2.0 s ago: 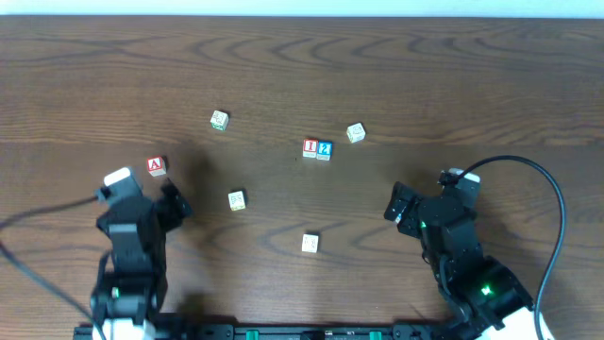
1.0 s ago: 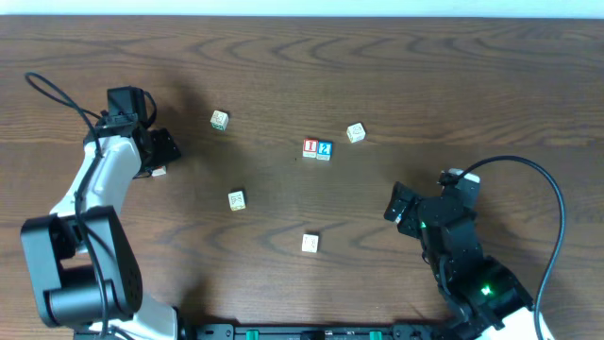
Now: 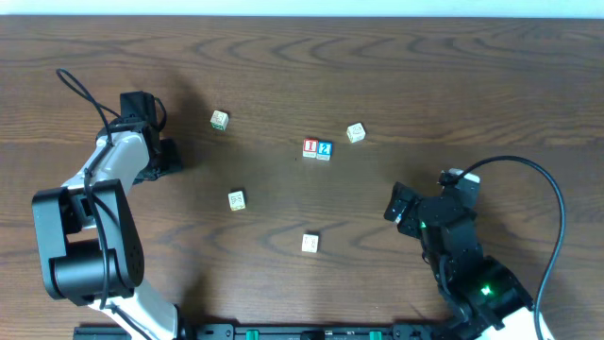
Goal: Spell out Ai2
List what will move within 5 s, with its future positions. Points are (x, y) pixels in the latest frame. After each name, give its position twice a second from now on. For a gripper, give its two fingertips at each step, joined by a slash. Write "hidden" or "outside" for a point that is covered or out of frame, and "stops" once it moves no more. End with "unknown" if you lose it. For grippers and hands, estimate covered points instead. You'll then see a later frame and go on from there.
robot's left gripper: (144, 169)/(170, 162) (151, 167)/(164, 164) (152, 166)/(164, 163) (170, 115)/(182, 114) (277, 110)/(288, 113) (278, 123)/(289, 124) (279, 130)/(290, 131) (286, 140)/(297, 141) stops

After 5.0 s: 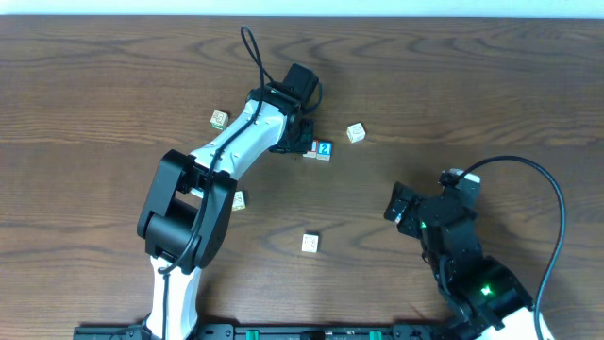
robot's left gripper: (288, 142)/(301, 143) (287, 143)/(302, 145) (282, 139)/(301, 140) (287, 129)/(288, 129) (290, 154)/(291, 154) (278, 159)/(279, 159) (287, 167)/(288, 167) (293, 166)/(294, 166) (293, 159)/(294, 159) (295, 155)/(295, 155) (286, 166)/(286, 166)

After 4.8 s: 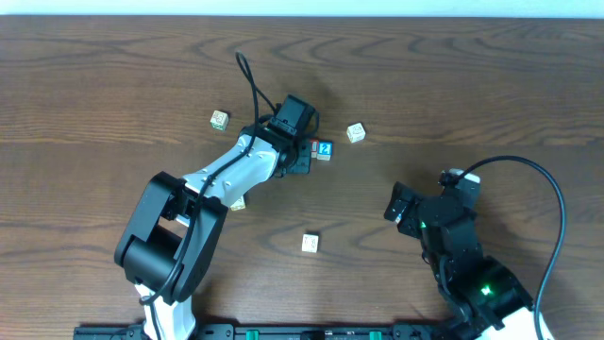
robot's left gripper: (294, 157)/(294, 157) (276, 149)/(277, 149) (278, 138)/(279, 138) (281, 145)/(282, 145) (284, 143)/(285, 143) (286, 141)/(286, 141) (287, 138)/(288, 138) (288, 136)/(288, 136) (266, 137)/(268, 137) (180, 70)/(235, 60) (138, 153)/(200, 164)

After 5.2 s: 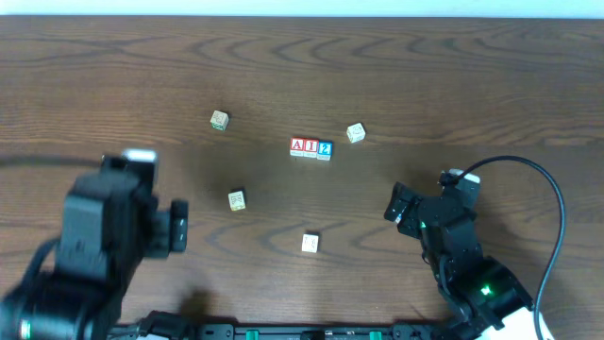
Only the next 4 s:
robot's left gripper: (116, 192)/(179, 200) (127, 234)/(180, 231) (138, 237)/(186, 230) stops
robot's right gripper: (397, 185)/(441, 201) (397, 185)/(441, 201) (397, 185)/(441, 201) (397, 185)/(441, 201) (397, 185)/(441, 201) (399, 188)/(445, 202) (421, 213)/(473, 212) stops

